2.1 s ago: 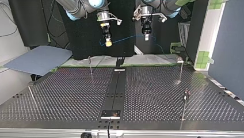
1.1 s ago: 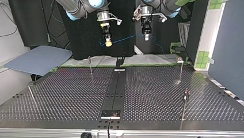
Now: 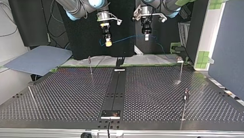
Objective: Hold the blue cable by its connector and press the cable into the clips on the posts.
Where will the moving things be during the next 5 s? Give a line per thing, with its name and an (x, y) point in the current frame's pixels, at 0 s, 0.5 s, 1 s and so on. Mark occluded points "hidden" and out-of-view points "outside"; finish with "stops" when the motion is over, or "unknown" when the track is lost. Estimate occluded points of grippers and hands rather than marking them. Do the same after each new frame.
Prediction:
robot's left gripper: (147, 40) (147, 40) (147, 40) (147, 40) (147, 40) (146, 39) (146, 36) (146, 36) (146, 36) (144, 40) (146, 45)
robot's right gripper: (109, 44) (109, 44) (109, 44) (109, 44) (109, 44) (109, 44) (109, 44) (111, 43) (118, 35) (111, 35) (112, 45)

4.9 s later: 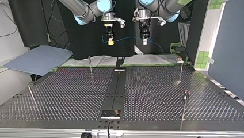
blue cable with connector: (140, 40) (141, 45) (142, 51) (146, 54) (150, 58) (156, 63) (161, 67) (165, 70) (167, 73) (168, 74) (169, 75)
robot's left gripper: (145, 44) (148, 46) (151, 53) (159, 57) (167, 64) (177, 70) (189, 77) (196, 87) (199, 92) (200, 95) (203, 98)
robot's right gripper: (111, 42) (114, 53) (115, 61) (116, 65) (118, 67) (121, 71) (126, 74) (127, 78) (129, 81) (129, 82) (130, 85)

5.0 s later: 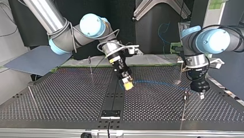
blue cable with connector: (169, 75) (169, 77) (170, 80) (170, 83) (171, 86) (170, 88) (170, 88) (169, 87) (167, 85) (166, 83) (165, 82)
robot's left gripper: (203, 98) (201, 101) (206, 108) (205, 110) (203, 111) (200, 111) (201, 107) (203, 102) (194, 86) (194, 80) (191, 80)
robot's right gripper: (130, 85) (128, 87) (124, 89) (119, 95) (122, 96) (120, 107) stops

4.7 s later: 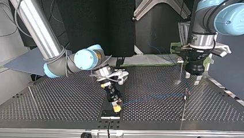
robot's left gripper: (193, 80) (190, 81) (189, 83) (188, 83) (189, 82) (178, 82) (168, 88) (173, 95) (173, 98) (174, 99) (174, 101)

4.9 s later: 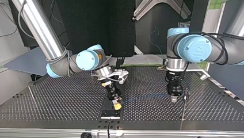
blue cable with connector: (165, 80) (165, 78) (165, 76) (164, 73) (163, 71) (163, 69) (162, 68) (161, 68) (159, 67) (156, 67) (152, 66)
robot's left gripper: (174, 100) (172, 99) (159, 87) (147, 74) (136, 63) (134, 61) (133, 59) (132, 55) (130, 52) (122, 51) (114, 49)
robot's right gripper: (119, 104) (119, 103) (119, 94) (115, 89) (116, 78) (113, 67) (109, 54) (105, 49) (100, 50) (90, 53) (80, 43)

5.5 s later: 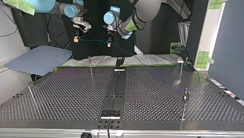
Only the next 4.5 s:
blue cable with connector: (150, 64) (149, 65) (148, 66) (147, 66) (146, 67) (146, 68) (146, 69) stops
robot's left gripper: (109, 46) (107, 48) (106, 49) (101, 48) (100, 48) (96, 54) (95, 58) (96, 59) (99, 60) (99, 63)
robot's right gripper: (78, 39) (75, 45) (72, 50) (70, 54) (70, 56) stops

